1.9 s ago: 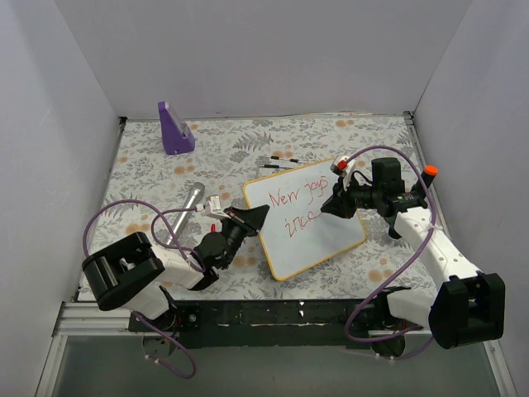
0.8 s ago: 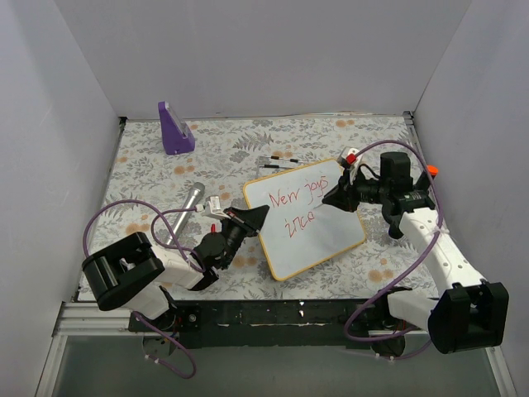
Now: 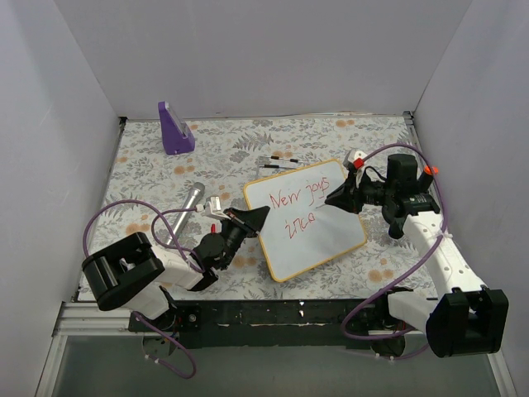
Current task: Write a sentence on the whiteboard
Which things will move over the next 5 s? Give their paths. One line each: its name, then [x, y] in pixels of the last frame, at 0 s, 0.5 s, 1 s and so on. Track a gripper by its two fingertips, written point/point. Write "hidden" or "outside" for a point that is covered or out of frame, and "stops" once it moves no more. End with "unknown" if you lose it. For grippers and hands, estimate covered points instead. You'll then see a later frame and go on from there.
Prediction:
robot's right gripper: [325, 199]/[326, 197] [323, 201]/[324, 199] [322, 202]/[323, 201] [322, 205]/[323, 204] [323, 210]/[324, 209] [322, 206]/[323, 204] [324, 200]/[325, 198] [326, 204]/[327, 202] [326, 207]/[327, 205] [325, 202]/[326, 200] [328, 197]/[329, 196]

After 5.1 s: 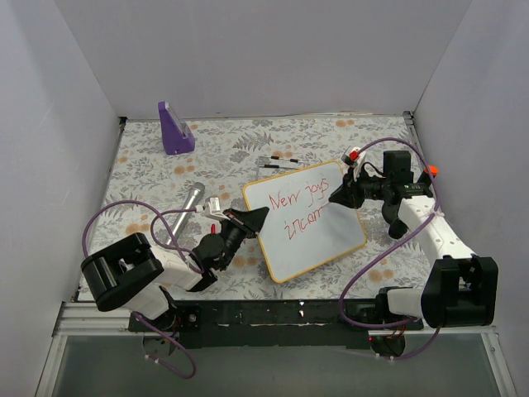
robot's right gripper: [329, 197]/[330, 196] [330, 204]/[331, 203] [334, 206]/[335, 204] [335, 201]/[336, 199] [337, 194]/[338, 192] stops

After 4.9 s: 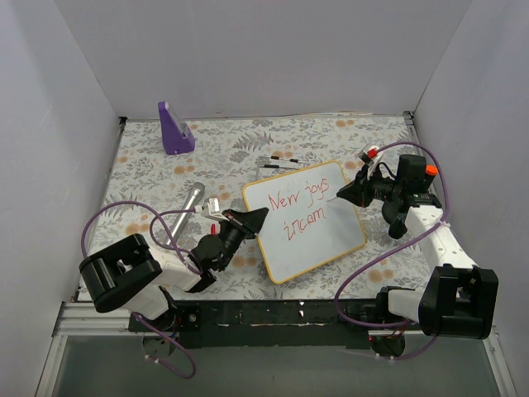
red marker pen: [342, 194] [341, 194] [340, 194] [340, 198] [339, 200] [340, 199] [341, 199] [341, 206] [342, 202] [344, 197] [347, 193]
robot's right gripper: [338, 192]/[339, 190] [337, 191]/[338, 190] [334, 192]/[336, 191] [335, 196]/[336, 194] [333, 199]/[334, 197] [334, 198]/[336, 197] [335, 198]/[336, 196] [334, 205]/[335, 203] [335, 205]/[336, 203] [338, 195]/[340, 193] [343, 191]/[344, 190]

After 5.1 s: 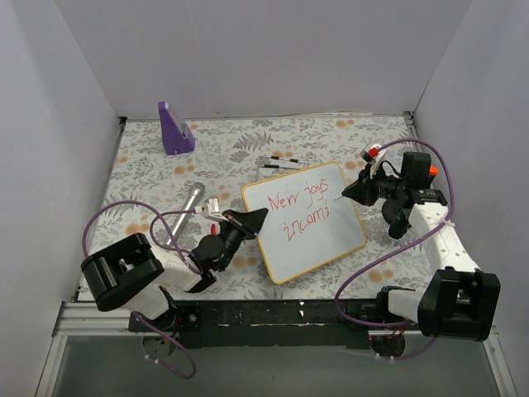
red marker pen: [348, 193] [348, 193] [347, 194] [347, 195] [345, 197] [345, 198] [348, 197] [347, 198] [345, 197] [345, 201] [345, 205]
robot's right gripper: [343, 191]/[344, 189] [343, 191]/[344, 190] [342, 193]/[343, 191] [342, 193]/[343, 191] [340, 196]/[341, 194] [340, 196]/[341, 195] [343, 195]/[345, 193] [342, 196]/[343, 195] [339, 196]/[340, 194] [339, 200]/[341, 198] [340, 204]/[341, 202]

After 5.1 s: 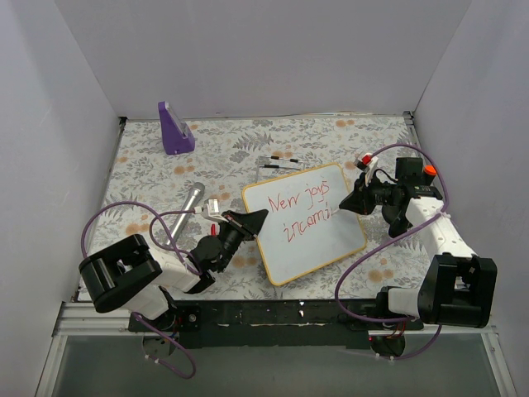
red marker pen: [345, 205] [345, 202] [345, 199] [347, 197] [350, 201] [355, 198] [355, 193] [354, 194] [352, 195] [350, 198] [350, 201]
robot's right gripper: [340, 204]/[341, 202] [340, 200]/[341, 199] [340, 197]/[341, 196] [343, 195]/[344, 193] [343, 202]/[344, 201] [350, 196]/[351, 195] [351, 191]/[352, 189] [349, 192]/[350, 191] [347, 193]/[348, 192] [345, 197]/[346, 196] [346, 201]/[347, 199]

